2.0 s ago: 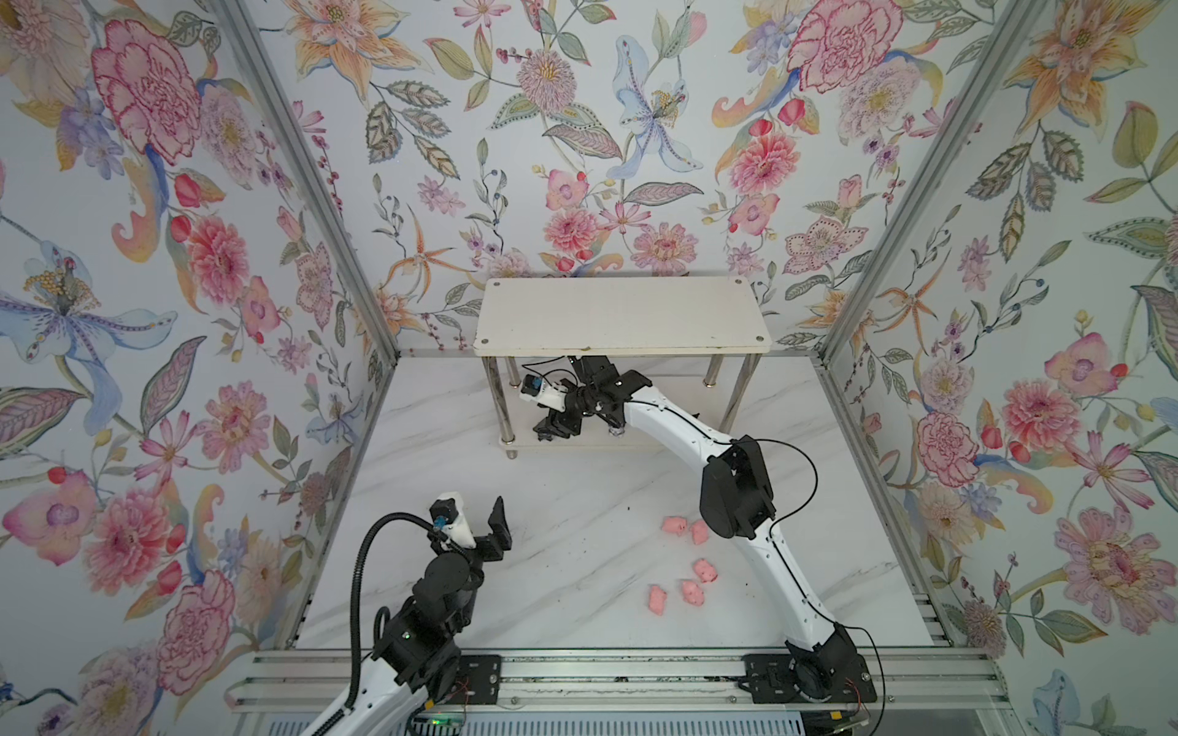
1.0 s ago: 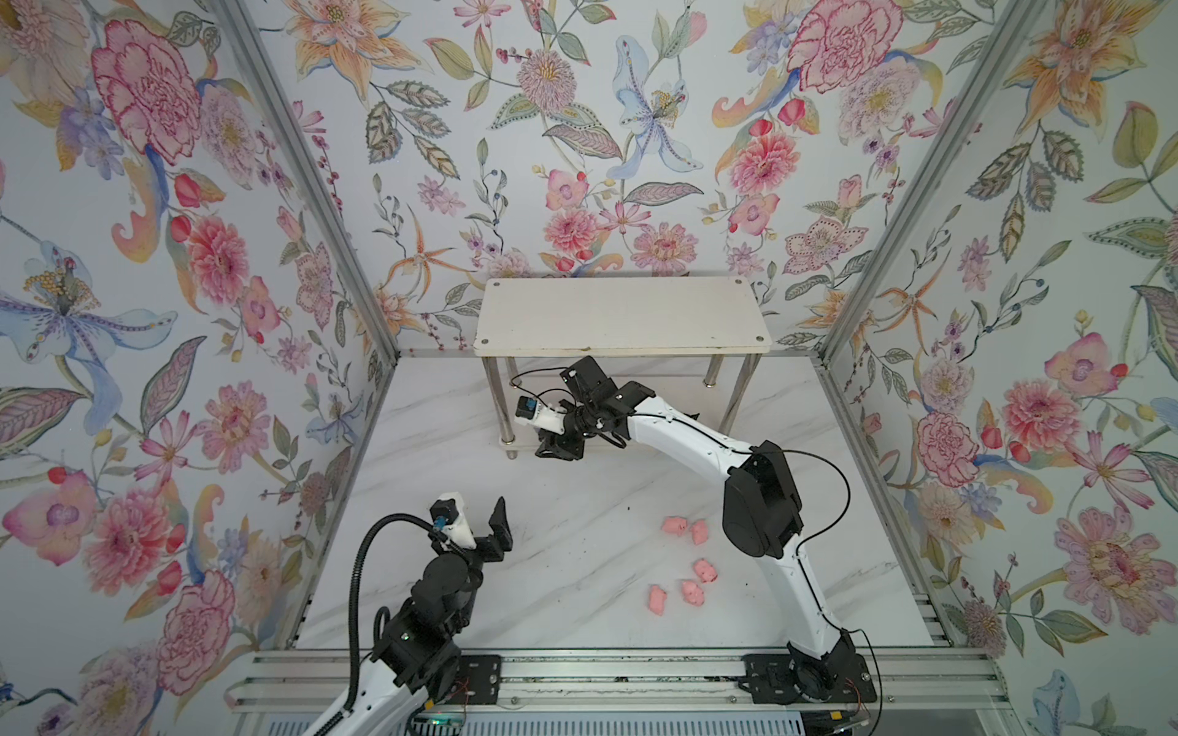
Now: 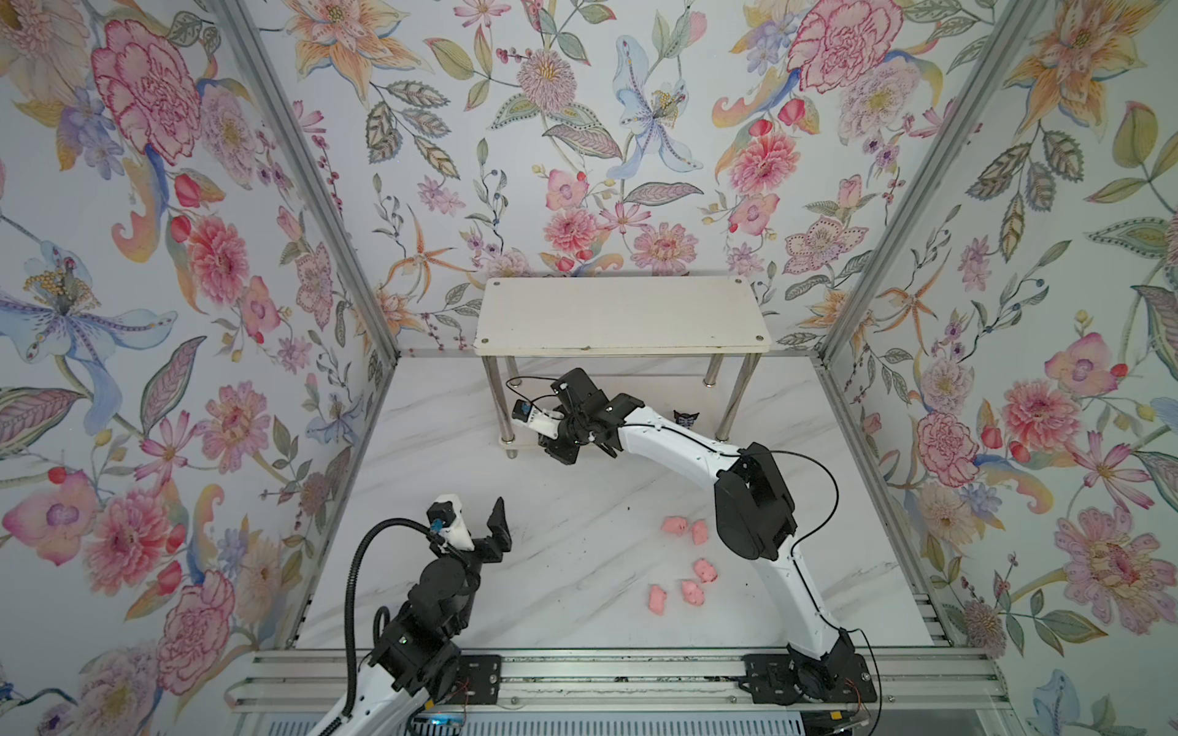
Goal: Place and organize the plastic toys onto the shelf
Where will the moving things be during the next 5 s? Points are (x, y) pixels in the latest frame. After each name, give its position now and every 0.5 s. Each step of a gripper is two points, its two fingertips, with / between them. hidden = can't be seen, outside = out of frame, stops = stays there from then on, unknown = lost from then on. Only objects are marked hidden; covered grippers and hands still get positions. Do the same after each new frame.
left gripper: (458, 497)/(501, 495) (458, 497)/(501, 495) (459, 497)/(501, 495) (462, 500)/(504, 498) (481, 496)/(521, 495) (527, 450)/(569, 448) (559, 409)/(602, 408) (557, 404)/(602, 407) (552, 404)/(594, 410) (548, 407)/(586, 412) (545, 408)/(579, 414)
right gripper: (537, 438)/(554, 453) (537, 433)/(553, 450) (543, 432)/(554, 448) (558, 449)/(569, 461) (620, 468)/(639, 471) (662, 460)/(678, 470) (669, 466)/(690, 463) stops

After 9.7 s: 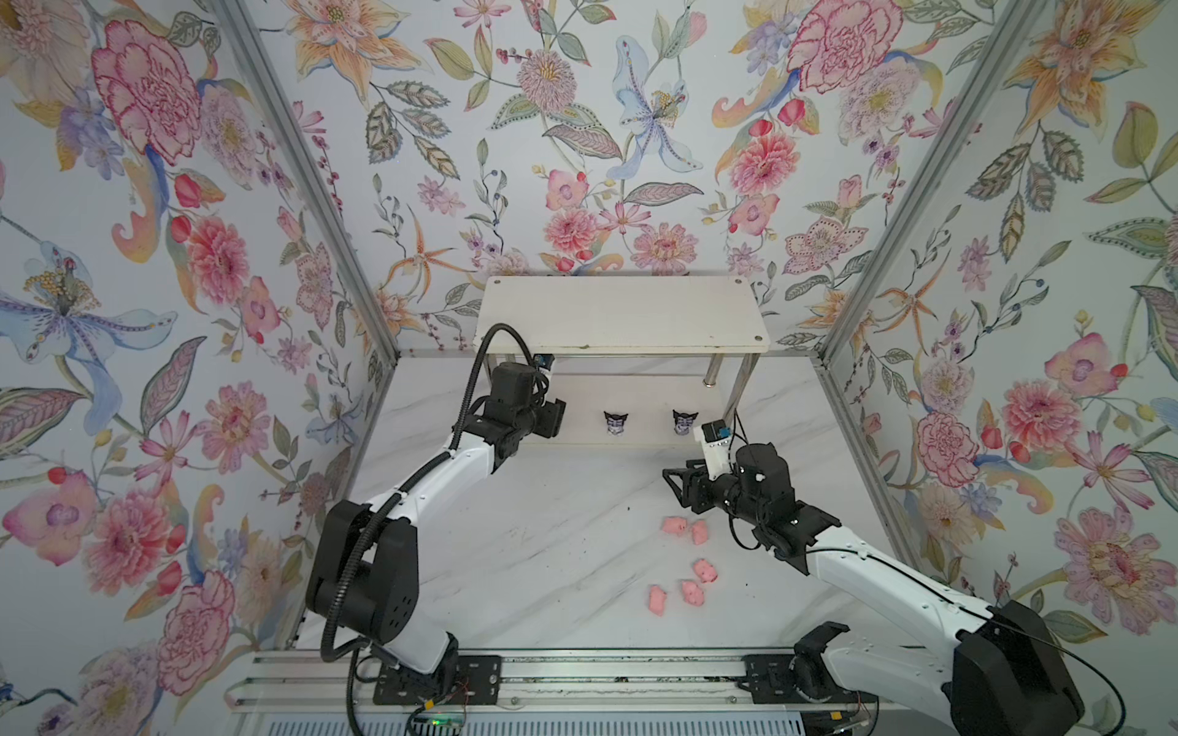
left gripper: (528, 394)/(563, 401) (516, 441)/(551, 448) (540, 490)/(570, 498) (561, 504)/(589, 514) (568, 506)/(594, 517) stops
right gripper: (663, 469)/(688, 460) (656, 494)/(682, 486) (673, 538)/(695, 532) (678, 534)/(697, 529) (679, 516)/(695, 513) (681, 512)/(695, 506) (682, 514)/(692, 501) (684, 513)/(691, 494) (690, 496)/(705, 485) (669, 519)/(688, 508) (671, 518)/(685, 507)

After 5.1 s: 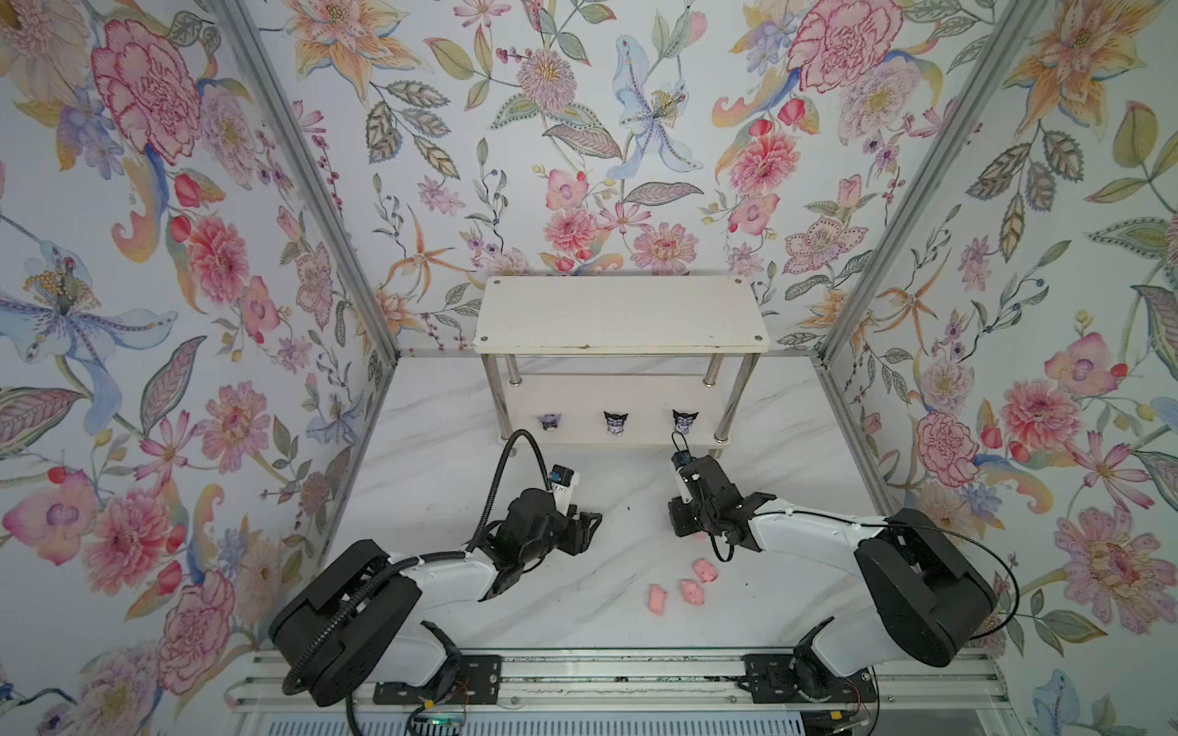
pink toy pig: hidden (701, 466) (723, 375) hidden hidden hidden hidden hidden hidden hidden (731, 326)
left gripper: (576, 504)/(602, 515) (572, 500)/(599, 512) (553, 505)/(582, 517) (537, 512)/(567, 523) stops
right gripper: (672, 517)/(685, 506) (692, 479)/(705, 468) (715, 381)/(730, 372) (726, 317)/(743, 310) (728, 322)/(742, 315) (729, 326)/(740, 317) (725, 331)/(737, 319) (722, 333)/(734, 320) (716, 334)/(732, 320) (715, 341)/(734, 327) (731, 403)/(762, 397)

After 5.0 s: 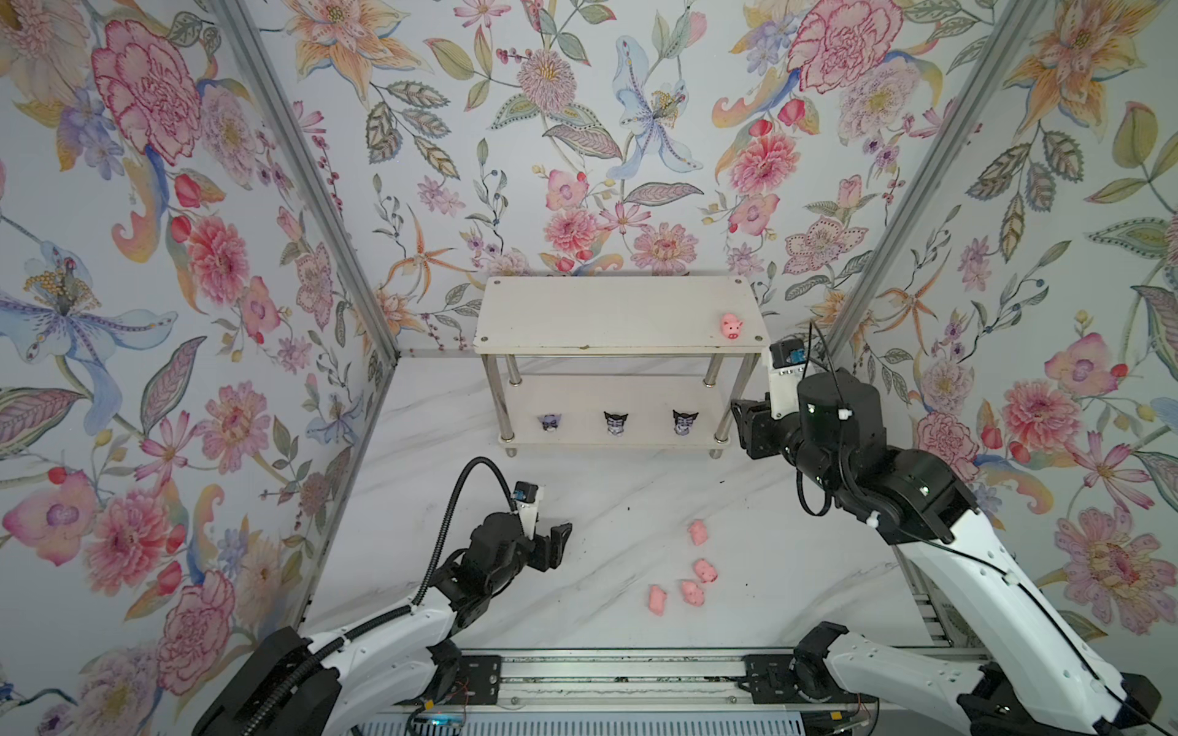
pink toy pig: (698, 532) (698, 532) (696, 531) (689, 529) (683, 528) (680, 528) (672, 525) (666, 517) stops
left gripper: (543, 515)/(572, 524) (563, 524)/(591, 533) (586, 521)/(611, 531) (597, 516)/(622, 526) (602, 512)/(626, 523) (600, 509)/(626, 520) stops
right gripper: (731, 403)/(762, 397) (706, 541)/(722, 534) (700, 538)/(707, 519) (710, 549)/(716, 527) (700, 551)/(705, 528) (687, 542)/(692, 519) (694, 546)/(698, 522) (684, 539)/(695, 522) (672, 532)/(676, 508) stops

